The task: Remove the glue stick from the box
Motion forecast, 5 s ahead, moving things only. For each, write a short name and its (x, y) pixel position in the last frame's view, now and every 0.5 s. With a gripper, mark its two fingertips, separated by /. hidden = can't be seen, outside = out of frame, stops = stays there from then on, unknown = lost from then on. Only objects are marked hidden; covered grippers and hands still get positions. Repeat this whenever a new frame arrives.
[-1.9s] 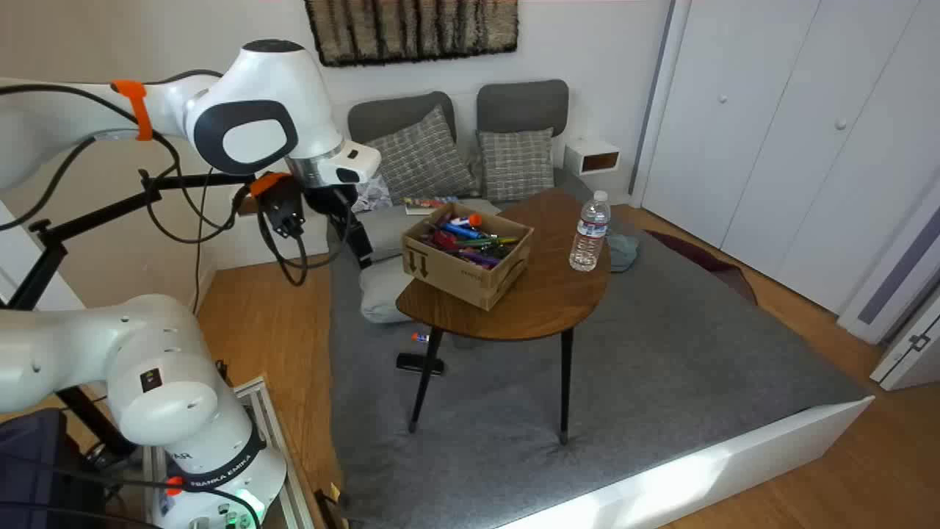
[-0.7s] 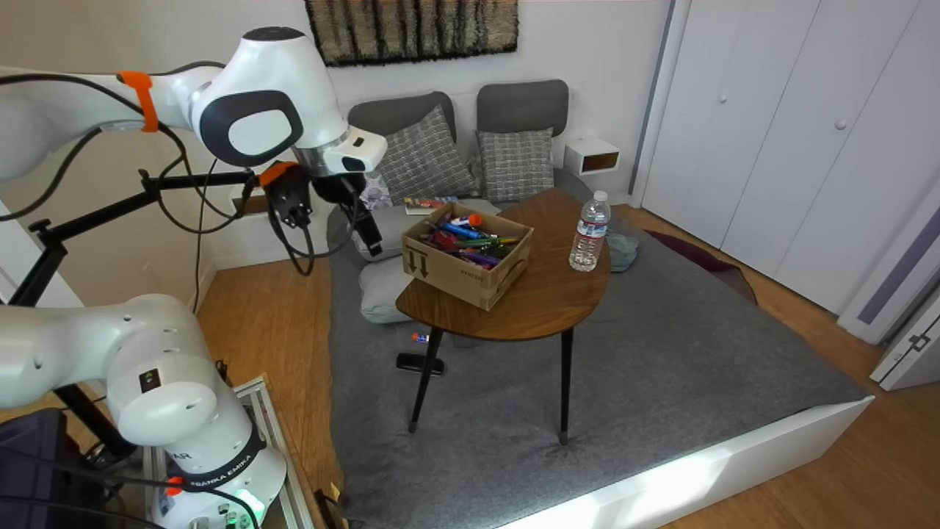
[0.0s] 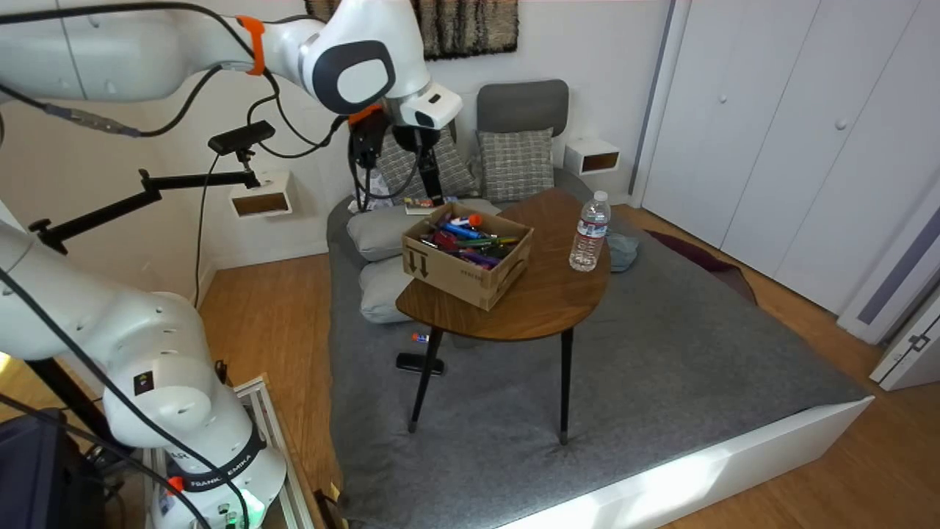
gripper: (440, 204)/(434, 177) (458, 210)/(456, 182) (460, 214)/(458, 185) (470, 231)/(463, 200) (473, 231)/(463, 198) (480, 231)/(468, 198) (480, 227)/(471, 203) (477, 230)/(469, 208) (473, 224)/(469, 213) (474, 215)/(470, 205) (489, 192)/(486, 180)

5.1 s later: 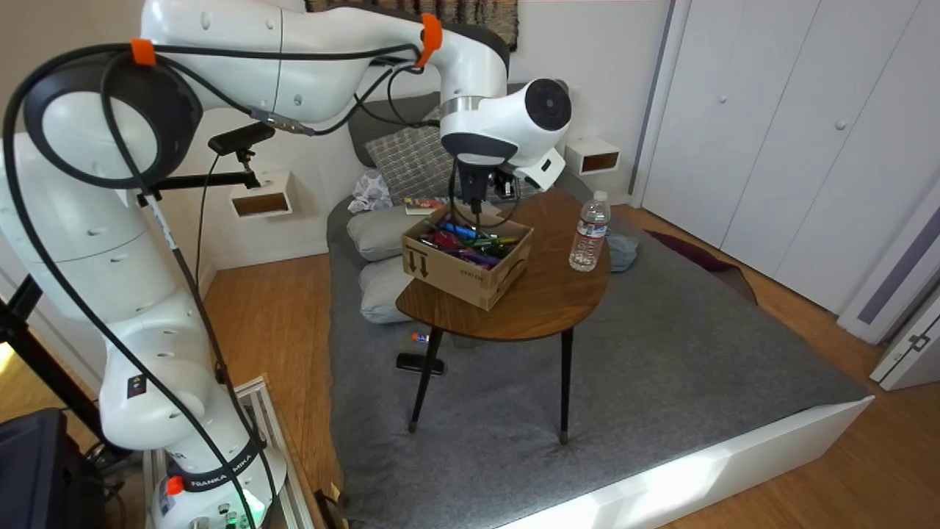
gripper: (495, 186)/(493, 174) (527, 185)/(530, 171) (553, 215)/(560, 203) (557, 246)/(567, 238) (551, 261)/(562, 255) (545, 266)/(556, 260) (541, 268)/(560, 258) (528, 256)/(560, 236) (526, 252)/(556, 228) (534, 243)/(557, 211) (526, 221)/(535, 185)

